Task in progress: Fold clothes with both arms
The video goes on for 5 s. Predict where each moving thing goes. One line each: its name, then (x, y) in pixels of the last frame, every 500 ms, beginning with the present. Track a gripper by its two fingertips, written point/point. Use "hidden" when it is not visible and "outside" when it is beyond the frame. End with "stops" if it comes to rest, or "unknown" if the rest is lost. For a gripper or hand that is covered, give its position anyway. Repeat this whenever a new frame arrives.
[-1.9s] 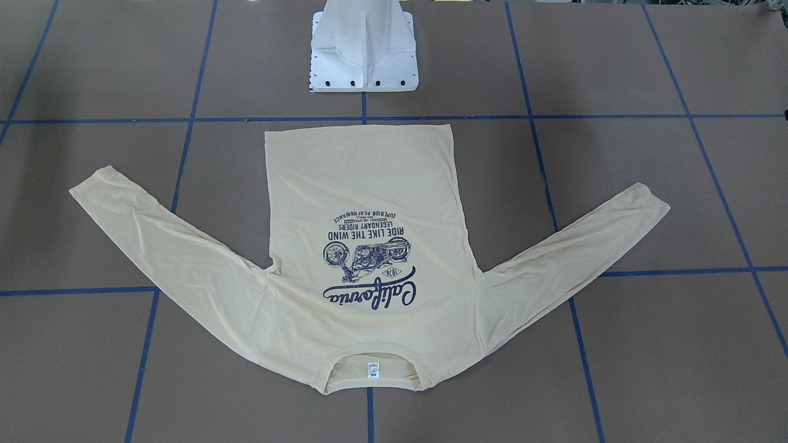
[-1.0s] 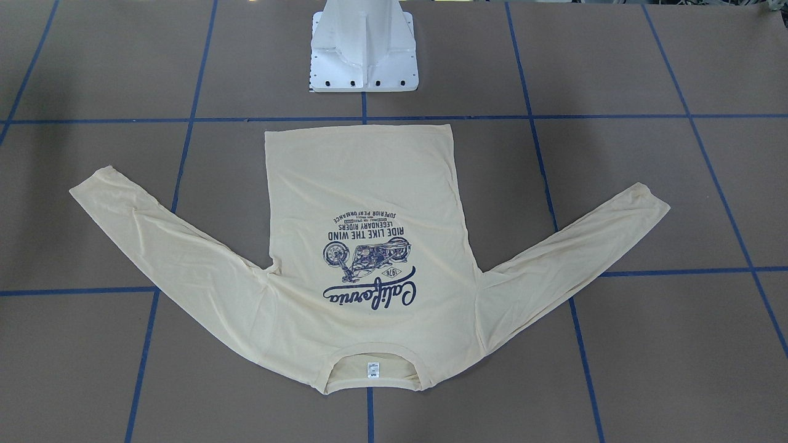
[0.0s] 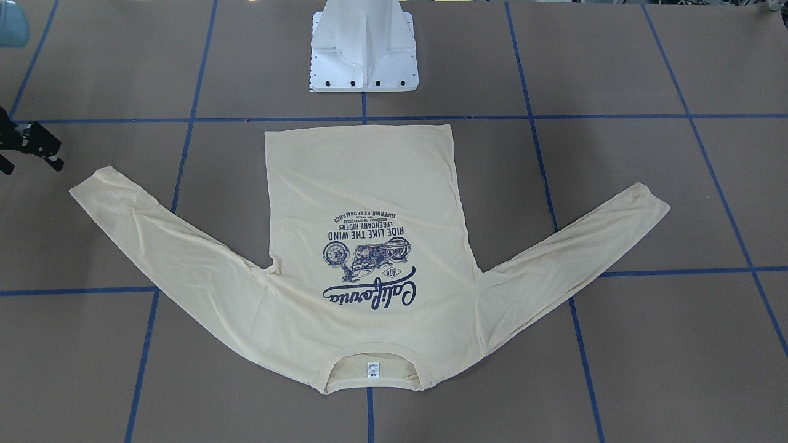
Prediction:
cream long-sleeve printed shirt: (366, 258) (366, 258) (366, 258) (366, 258) (366, 258) (366, 258) (366, 258) (367, 258) (368, 258) (376, 259) (386, 260)
robot's right gripper: (60, 168)/(15, 172) (98, 183)/(58, 185) (95, 188)/(65, 189) (87, 191)/(62, 191) (86, 193)/(66, 193) (79, 193)/(78, 193) (78, 186)/(78, 186) (75, 194)/(75, 194) (107, 191)/(107, 191) (198, 196)/(197, 196) (347, 235)/(346, 235)

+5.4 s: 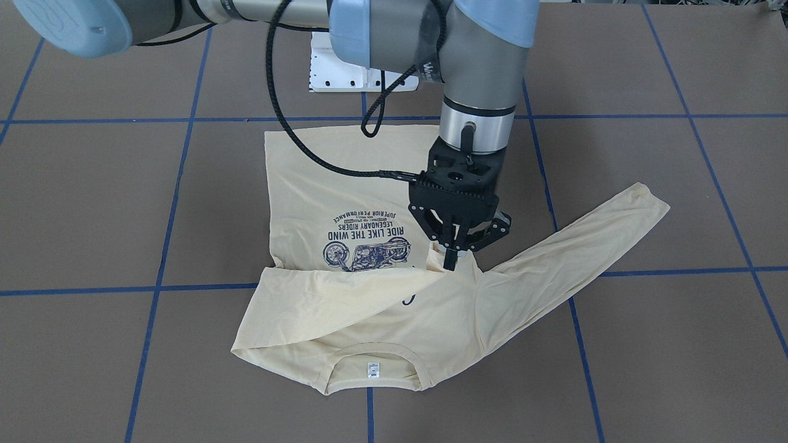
robot's left gripper: outside outside outside outside outside (787, 185)/(734, 163) (704, 178)/(660, 159) (682, 185)/(641, 169) (672, 193)/(639, 179) (659, 197)/(633, 186) (649, 196)/(639, 191)
robot's right gripper: (446, 266)/(446, 266) (492, 264)/(492, 264) (537, 258)/(512, 252) (549, 258)/(486, 241) (431, 264)/(374, 251) (265, 236)/(209, 233) (118, 194)/(58, 198) (76, 181)/(20, 189) stops

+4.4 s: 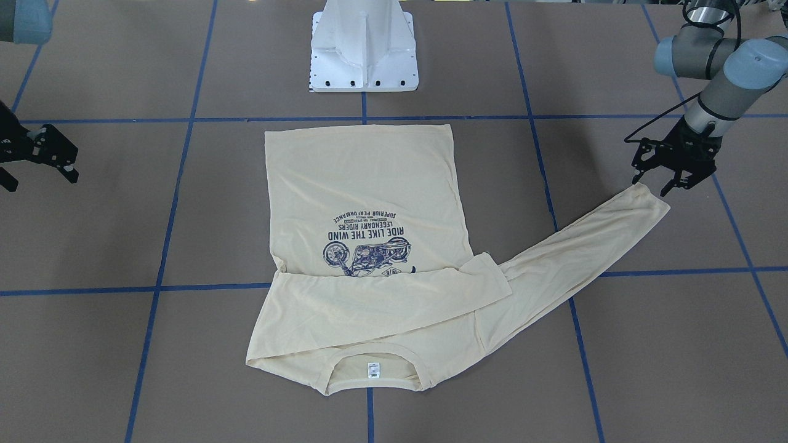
cream long-sleeve printed shirt: (396, 261) (396, 261) (396, 261) (393, 261) (387, 261) (381, 260) (374, 260) stops
robot's left gripper: (660, 196)/(634, 185) (651, 196)/(637, 190) (641, 193)/(640, 193) (613, 198)/(613, 198) (538, 200)/(538, 199) (441, 222)/(441, 222) (319, 227)/(319, 227) (275, 229)/(255, 229) (296, 224)/(242, 220) (365, 208)/(316, 198) (442, 179)/(400, 166)
robot's right gripper: (75, 180)/(19, 188) (75, 180)/(19, 187) (75, 180)/(19, 188) (75, 180)/(19, 188) (77, 180)/(21, 188) (77, 180)/(21, 188) (77, 180)/(21, 188) (77, 180)/(21, 188) (83, 183)/(28, 189) (148, 182)/(97, 184) (233, 153)/(189, 153)

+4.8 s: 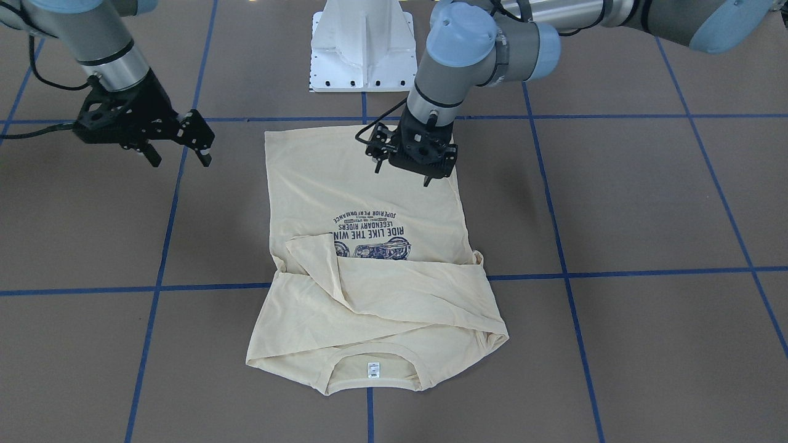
robot's left gripper: (422, 186)/(377, 173) (470, 168)/(432, 154) (468, 149)/(432, 141) (459, 141)/(431, 136) (447, 135)/(432, 132) (450, 128)/(436, 127) (452, 129)/(440, 128) (448, 130)/(444, 129) stops
robot's right gripper: (207, 165)/(160, 165) (268, 132)/(227, 131) (279, 122)/(240, 121) (280, 121)/(240, 121) (280, 121)/(241, 121) (281, 121)/(241, 120) (282, 120)/(242, 120) (282, 120)/(243, 120) (283, 125)/(247, 123) (275, 131)/(257, 130) (273, 135)/(256, 134)

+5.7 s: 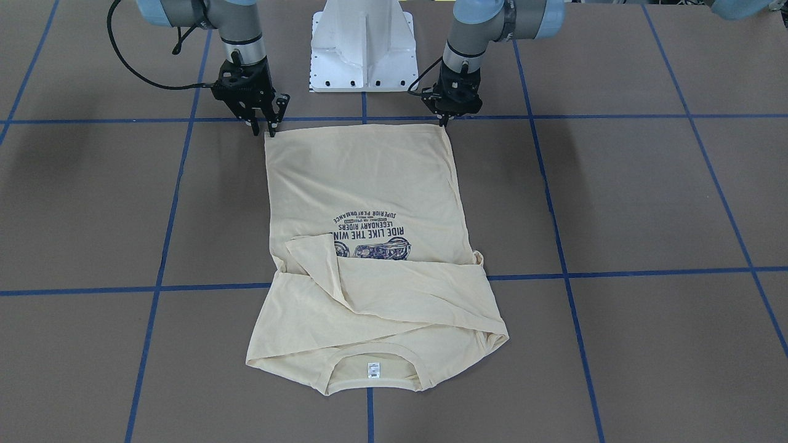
cream long-sleeve printed shirt: (372, 260) (372, 260) (372, 260) (369, 226) (365, 183) (366, 193) (368, 209) (370, 225) (373, 237) (379, 241) (378, 247)
robot's left gripper: (442, 127)/(442, 127) (442, 127)/(442, 127) (437, 116)/(437, 116) (429, 55)/(428, 54) (440, 32)/(439, 32) (453, 95)/(452, 95) (477, 131)/(477, 131) (484, 204)/(484, 204) (493, 263)/(492, 263) (507, 277)/(506, 277) (517, 274)/(492, 270)
robot's right gripper: (273, 136)/(260, 135) (269, 135)/(269, 135) (275, 123)/(275, 123) (266, 65)/(266, 65) (256, 58)/(256, 58) (255, 123)/(255, 123) (260, 170)/(259, 170) (278, 239)/(278, 239) (282, 292)/(282, 292) (267, 311)/(267, 311) (275, 310)/(255, 308)

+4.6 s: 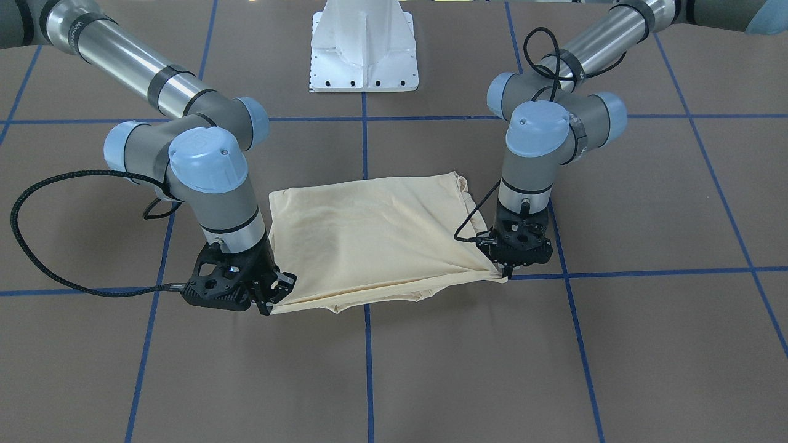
cream long-sleeve printed shirt: (379, 241) (377, 247) (377, 250) (377, 250) (377, 250) (377, 250) (380, 250) (395, 254) (409, 275) (421, 296) (425, 302)
robot's left gripper: (507, 277)/(506, 277) (518, 272)/(490, 267) (526, 232)/(483, 220) (485, 194)/(445, 182) (470, 185)/(439, 176) (465, 184)/(442, 177) (460, 183)/(458, 183) (497, 213)/(496, 212) (535, 304)/(533, 303) (521, 371)/(519, 370) (554, 356)/(519, 341)
robot's right gripper: (267, 311)/(267, 311) (277, 310)/(253, 307) (272, 293)/(223, 291) (267, 289)/(218, 288) (267, 289)/(218, 288) (268, 289)/(219, 288) (269, 288)/(220, 287) (270, 288)/(221, 287) (276, 285)/(227, 285) (277, 284)/(228, 284) (298, 279)/(250, 277)

